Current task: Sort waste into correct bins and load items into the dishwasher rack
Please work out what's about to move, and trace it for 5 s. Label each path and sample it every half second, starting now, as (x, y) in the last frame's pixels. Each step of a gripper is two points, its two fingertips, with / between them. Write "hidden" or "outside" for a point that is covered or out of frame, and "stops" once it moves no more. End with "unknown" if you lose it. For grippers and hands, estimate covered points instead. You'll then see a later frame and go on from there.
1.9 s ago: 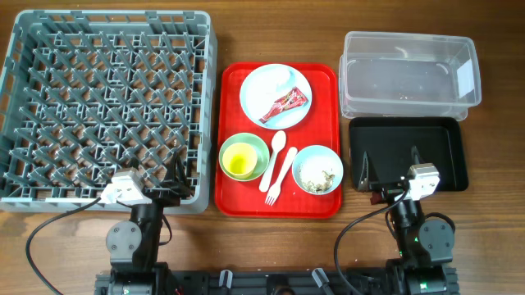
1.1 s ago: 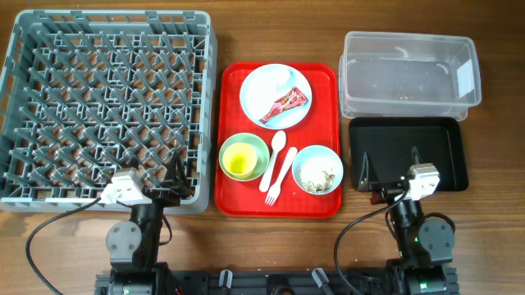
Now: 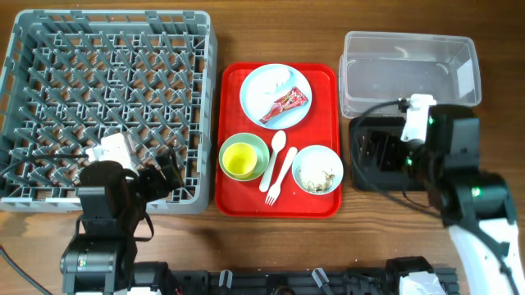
crumpled white napkin: (273, 82) (273, 82) (273, 82) (273, 82) (284, 95) (368, 67) (373, 90) stops
red wrapper: (285, 104) (285, 104) (285, 104) (285, 104) (289, 111) (289, 111) (289, 111) (289, 111) (289, 111) (304, 105) (342, 90)
robot's right gripper: (358, 134)/(400, 136) (348, 127)/(390, 129) (276, 47)/(317, 41) (266, 81)/(291, 83) (287, 95)/(287, 95) (376, 56)/(397, 69) (287, 82)/(312, 89) (272, 108)/(293, 117) (272, 107)/(292, 116) (276, 114)/(289, 120) (330, 80)/(331, 80)

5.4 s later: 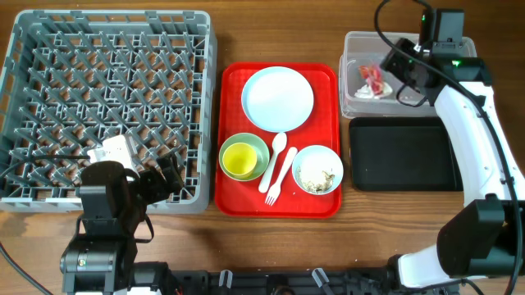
light blue bowl: (317, 170) (317, 170) (317, 170) (317, 170) (317, 170) (322, 163) (354, 148) (380, 136) (391, 133) (393, 125) (414, 120)
rice and food scraps: (317, 175) (317, 175) (317, 175) (317, 175) (317, 175) (322, 170) (358, 155) (389, 146) (401, 153) stops
robot's right gripper: (387, 55)/(412, 71) (323, 135)/(355, 136) (289, 177)/(312, 174) (290, 181)/(303, 179) (292, 174)/(296, 174) (299, 162)/(300, 162) (364, 124)/(364, 124) (387, 118)/(387, 118) (394, 123)/(395, 123) (393, 123)/(393, 123) (423, 111)/(423, 112)

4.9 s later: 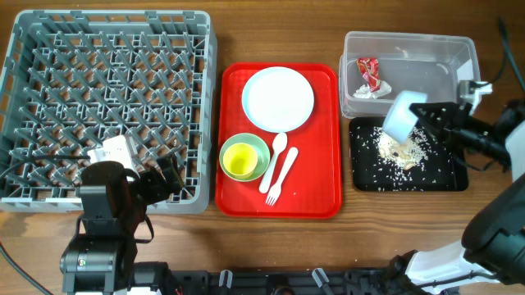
light blue bowl: (404, 116) (423, 123) (418, 128) (377, 121) (313, 98) (283, 105) (271, 108) stops
yellow cup: (240, 160) (240, 160) (240, 160) (240, 160) (240, 160) (240, 160) (244, 161) (247, 152) (246, 137) (242, 125) (238, 124)
robot's left gripper: (131, 169)/(173, 156) (131, 169)/(173, 156) (131, 169)/(173, 156) (131, 168)/(173, 155) (131, 168)/(173, 155) (131, 168)/(173, 155) (131, 168)/(173, 155) (156, 150)/(193, 142) (231, 123)/(235, 132) (237, 125)/(237, 137) (247, 129)/(247, 137)
robot's right gripper: (413, 107)/(413, 107) (434, 108)/(434, 108) (423, 113)/(423, 113) (395, 138)/(395, 138) (260, 102)/(260, 102) (254, 126)/(269, 116) (253, 161)/(266, 158) (306, 115)/(306, 115) (259, 128)/(259, 128) stops

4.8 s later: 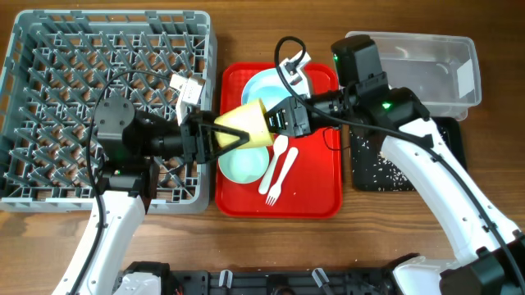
yellow cup: (244, 126) (226, 118) (155, 138) (134, 152) (123, 157) (128, 160) stops
green bowl: (243, 159) (243, 159) (243, 159) (243, 159) (243, 159) (243, 159) (243, 159) hidden hidden hidden (153, 82)
robot's left gripper: (247, 129)/(247, 138) (230, 124)/(231, 129) (145, 154)/(164, 143) (122, 163)/(142, 151) (113, 166)/(132, 152) (104, 174)/(140, 148) (180, 142)/(218, 132) (263, 164)/(283, 171) (267, 169)/(267, 169) (254, 123)/(254, 123) (159, 69)/(159, 69)
robot's right gripper: (256, 124)/(257, 124) (276, 115)/(284, 115) (347, 134)/(369, 136) (352, 135)/(375, 137) (351, 135)/(376, 138) (351, 137)/(376, 139) (365, 138)/(400, 147) (379, 133)/(417, 149) stops

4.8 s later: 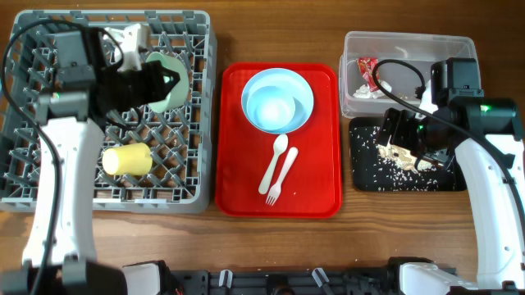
light blue bowl: (271, 108) (271, 108) (271, 108) (271, 108) (271, 108) (252, 98) (177, 57) (170, 67) (163, 77) (160, 81) (160, 81)
green bowl: (167, 82) (137, 82) hidden hidden (130, 98) stops
robot's left gripper: (179, 77)/(179, 77) (134, 76)/(134, 76) (105, 116)/(105, 96) (245, 86)/(274, 97) (280, 119)/(290, 125) (283, 97)/(283, 97) (180, 54)/(180, 54) (127, 73)/(127, 54) (170, 91)/(206, 81) (251, 146)/(288, 156) (251, 154)/(280, 164)

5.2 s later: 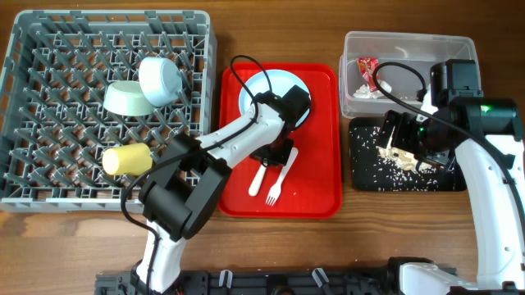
white plastic spoon: (264, 166) (265, 165) (180, 109) (202, 131) (202, 131) (202, 131) (202, 131) hidden (202, 131) stops
white plastic fork: (281, 176) (281, 176) (281, 176) (281, 176) (281, 176) (281, 176) (281, 171) (282, 148) (283, 138) stops
robot's left gripper: (262, 159)/(271, 163) (266, 160)/(266, 160) (181, 98)/(181, 98) (189, 105)/(217, 105) (277, 169)/(304, 182) (273, 175)/(294, 185) (280, 180)/(282, 182) (250, 136)/(250, 136) (257, 135)/(273, 139) (262, 136)/(282, 143) (265, 147)/(278, 152)

